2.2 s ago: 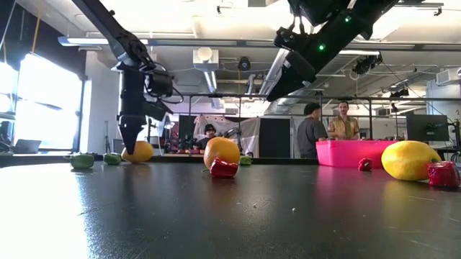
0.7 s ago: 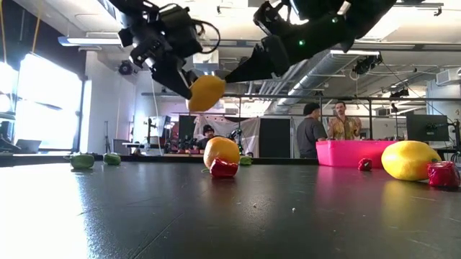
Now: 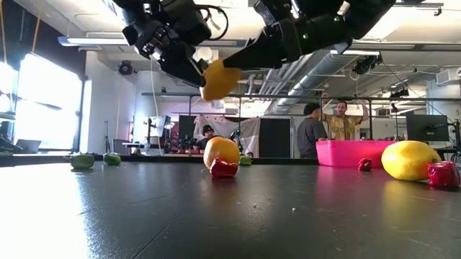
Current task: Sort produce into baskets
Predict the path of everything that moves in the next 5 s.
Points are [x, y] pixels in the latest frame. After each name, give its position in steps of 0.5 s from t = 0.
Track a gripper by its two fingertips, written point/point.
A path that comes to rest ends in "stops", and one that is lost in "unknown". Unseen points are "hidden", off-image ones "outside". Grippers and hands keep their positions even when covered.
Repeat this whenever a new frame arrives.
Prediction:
orange-yellow citrus fruit: [220, 80] [223, 75] [246, 67] [301, 88] [331, 116] [336, 132] [337, 136] hidden hidden hidden hidden
left gripper: [204, 86]/[211, 71] [204, 86]/[212, 70] [222, 95]/[221, 90] [221, 102]/[219, 98] [222, 97]/[220, 95] [223, 95]/[221, 93] [223, 95]/[221, 93] [223, 95]/[221, 93] [223, 95]/[221, 93] [222, 97]/[221, 93] [217, 95]/[217, 91]
right gripper: [223, 65]/[226, 61] [223, 67]/[227, 63] [245, 62]/[250, 58] [294, 85]/[305, 81] [322, 112]/[340, 110] [326, 132]/[348, 132] [328, 142]/[351, 141] [331, 142]/[351, 140] [337, 141]/[345, 137] [335, 132]/[339, 130] [336, 114]/[339, 112]

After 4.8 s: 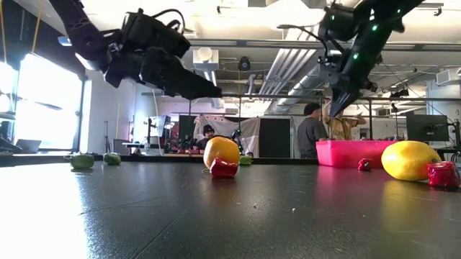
small red pepper: [443, 174] [443, 174] [443, 174] [443, 174] [444, 174] [429, 162] [336, 124] [244, 81] [224, 49] [222, 40] [221, 41]
left gripper: [221, 96]/[221, 90] [212, 95]/[210, 92] [212, 94]/[210, 92] [212, 95]/[210, 93] [212, 96]/[210, 94] [211, 97]/[210, 95] [211, 100]/[210, 97] [215, 97]/[213, 93] [221, 83]/[220, 78] [226, 65]/[224, 60] [226, 60]/[223, 55]
right gripper: [330, 119]/[333, 117] [344, 106]/[348, 105] [408, 102]/[431, 93] [416, 135]/[450, 131] [422, 162]/[460, 164] [413, 160]/[440, 163] [328, 121]/[340, 121] [242, 75]/[246, 73] [226, 43]/[227, 39] [224, 34]/[225, 30] [223, 35]/[224, 31]

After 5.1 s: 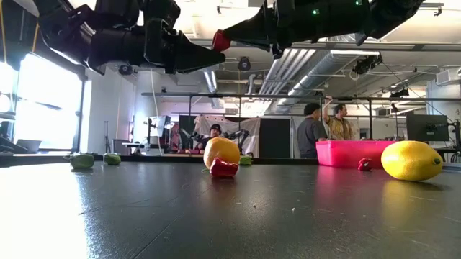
small red pepper: [221, 41] [208, 37] [125, 23] hidden hidden hidden hidden hidden hidden hidden hidden
left gripper: [225, 59]/[223, 54] [210, 55]/[205, 48] [122, 49]/[134, 35] outside outside outside outside outside [86, 110]/[90, 107] [103, 138]/[108, 137] [105, 138]/[116, 136]
right gripper: [223, 35]/[224, 31] [228, 32]/[222, 21] [243, 30]/[236, 22] [240, 40]/[238, 37] [239, 43]/[237, 40] [241, 50]/[239, 47] [243, 53]/[240, 49] [243, 54]/[241, 51] [243, 56]/[241, 53] [244, 59]/[241, 56] [245, 63]/[243, 60]

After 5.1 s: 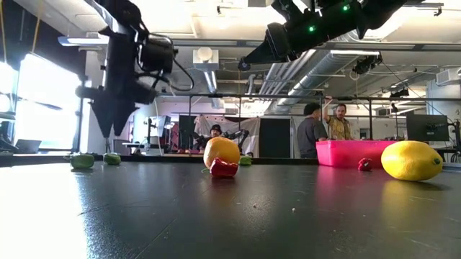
small green pepper: [112, 159] [112, 159] [112, 159] [112, 159] [115, 156] [131, 133] [181, 75] [214, 48] [225, 55] [231, 31] [234, 24]
left gripper: [106, 138]/[117, 136] [102, 145]/[113, 143] [101, 151]/[110, 149] [100, 156]/[108, 154] [102, 155]/[107, 154] [121, 135]/[124, 133] [174, 86]/[176, 81] [212, 64]/[212, 59] [225, 72]/[225, 66] [232, 50]/[232, 43] [235, 44]/[234, 37]
right gripper: [245, 63]/[243, 60] [245, 65]/[243, 62] [246, 65]/[243, 62] [246, 65]/[243, 62] [245, 65]/[243, 62] [245, 65]/[242, 62] [243, 63]/[240, 57] [243, 60]/[239, 54] [239, 46]/[236, 36] [236, 27]/[233, 13] [235, 22]/[229, 9]

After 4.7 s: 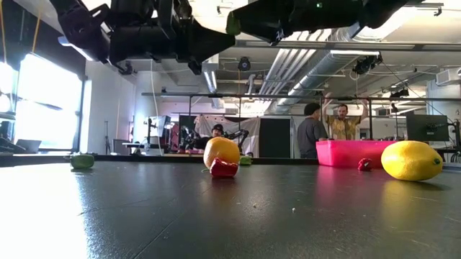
small green pepper: [233, 24] [234, 24] [240, 24] [285, 15] hidden hidden hidden hidden hidden hidden hidden
left gripper: [235, 43]/[234, 37] [236, 44]/[234, 37] [235, 48]/[234, 40] [234, 59]/[233, 49] [233, 66]/[232, 58] [232, 66]/[231, 58] [231, 67]/[231, 59] [231, 68]/[230, 61] [227, 72]/[226, 66] [216, 82]/[215, 78] [210, 87]/[210, 84]
right gripper: [238, 28]/[231, 12] [232, 18]/[227, 6] [236, 16]/[232, 7] [280, 7]/[275, 2] outside outside outside outside outside [372, 106]/[376, 103] [363, 121]/[374, 126]

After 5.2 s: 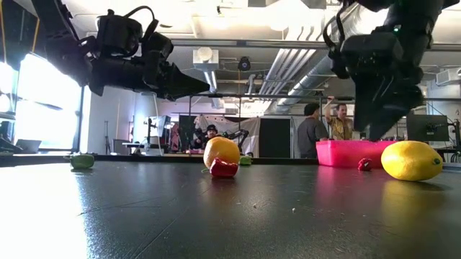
yellow lemon: [411, 160] [411, 160] [410, 157] [381, 137] [343, 116] [336, 123] [336, 137] [334, 141] [331, 138] hidden hidden
right gripper: [358, 132]/[372, 142] [393, 132]/[412, 137] [399, 159]/[420, 153] [377, 147]/[389, 140] [341, 125]/[347, 119] [335, 131]/[338, 126] [338, 144]/[337, 139] [336, 146]/[334, 142] [334, 144]/[336, 140] [336, 146]/[345, 143] [337, 145]/[349, 143]

